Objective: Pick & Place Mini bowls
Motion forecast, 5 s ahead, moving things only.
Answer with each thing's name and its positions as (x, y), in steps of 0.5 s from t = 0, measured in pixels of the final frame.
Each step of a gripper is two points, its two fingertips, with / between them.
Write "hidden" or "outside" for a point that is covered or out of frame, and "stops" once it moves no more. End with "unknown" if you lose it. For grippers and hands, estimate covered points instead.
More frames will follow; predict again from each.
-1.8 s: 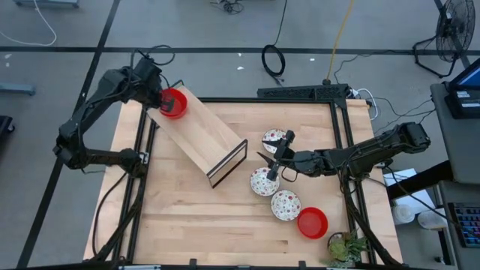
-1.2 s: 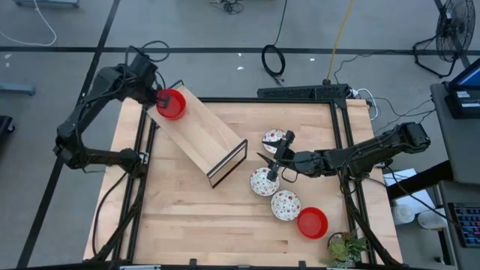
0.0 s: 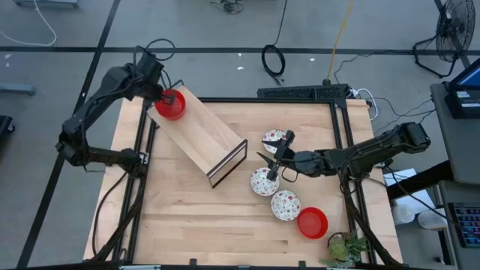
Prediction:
robot's left gripper: (159, 95)/(159, 95) (159, 96)/(159, 96) (159, 90)/(159, 90) (159, 90)/(159, 90) (163, 103)/(163, 103) (170, 103)/(170, 103) (173, 104)/(174, 104) (168, 84)/(169, 84) (178, 118)/(179, 119) (196, 158)/(196, 160) (198, 161)/(197, 163)
robot's right gripper: (257, 152)/(262, 142) (257, 152)/(262, 142) (257, 152)/(262, 143) (257, 152)/(262, 143) (257, 153)/(262, 143) (257, 153)/(262, 143) (257, 156)/(262, 146) (263, 168)/(266, 156) (297, 196)/(298, 184) (326, 214)/(331, 206) (323, 214)/(330, 208)

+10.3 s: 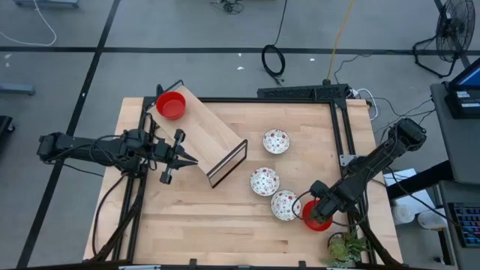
red mini bowl: (317, 215) (317, 215) (317, 215) (317, 215) (317, 215) (317, 215) (317, 215) (317, 215) (316, 214) (309, 209) (294, 198)

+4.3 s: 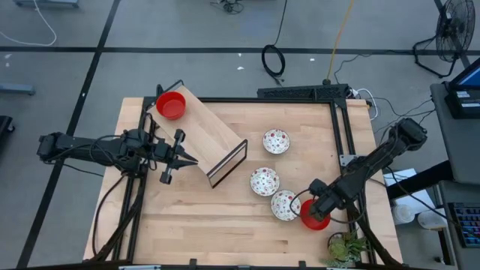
red mini bowl: (315, 214) (300, 203) (286, 192) (271, 181) (271, 130) (263, 105) (255, 93) (254, 90) (239, 87) (187, 67) (153, 53)
robot's left gripper: (198, 161)/(198, 163) (199, 160)/(198, 162) (199, 159)/(198, 161) (199, 159)/(199, 161) (223, 135)/(224, 139) (241, 102)/(248, 111) (236, 87)/(244, 95) (237, 88)/(241, 93) (231, 85)/(231, 85) (164, 61)/(164, 61) (123, 50)/(123, 50)
robot's right gripper: (325, 204)/(325, 204) (324, 203)/(324, 203) (306, 192)/(306, 192) (280, 167)/(280, 167) (281, 123)/(281, 123) (272, 94)/(272, 94) (270, 90)/(270, 90) (269, 90)/(269, 90) (258, 102)/(261, 98) (253, 124)/(256, 116) (254, 121)/(257, 114)

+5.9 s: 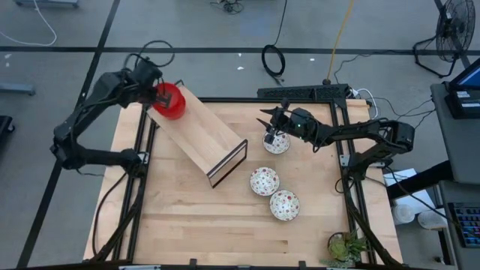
red mini bowl: (170, 105) (171, 108) (173, 110) (173, 111) stops
red mini bowl: (166, 98) (168, 102) (171, 106) (171, 108) (172, 108) (173, 108) stops
robot's left gripper: (153, 93)/(153, 93) (157, 99)/(157, 99) (157, 101)/(161, 103) (150, 88)/(160, 91) (155, 90)/(156, 90) (156, 91)/(156, 91) (165, 94)/(165, 94) (179, 88)/(179, 88) (189, 95)/(190, 95) (185, 93)/(185, 93) (185, 98)/(186, 99)

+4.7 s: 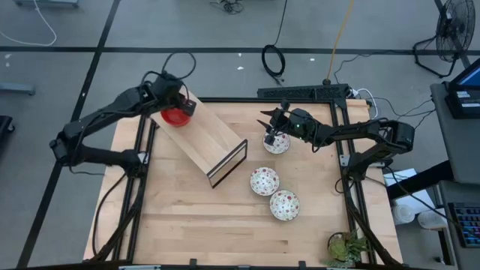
white floral mini bowl: (276, 141) (276, 141) (276, 141) (276, 141) (276, 141) (276, 141) (276, 142) (276, 144) (277, 146) (271, 145) (266, 141)
robot's left gripper: (184, 96)/(184, 96) (184, 93)/(185, 94) (204, 97)/(204, 97) (213, 107)/(213, 107) (211, 101)/(215, 108) (215, 103)/(221, 114) stops
robot's right gripper: (257, 119)/(260, 112) (257, 119)/(260, 112) (257, 120)/(260, 113) (263, 138)/(265, 132) (286, 135)/(292, 129) (284, 142)/(291, 137) (285, 143)/(291, 140) (284, 142)/(285, 141) (283, 145)/(286, 144) (278, 145)/(282, 143) (276, 140)/(276, 140)

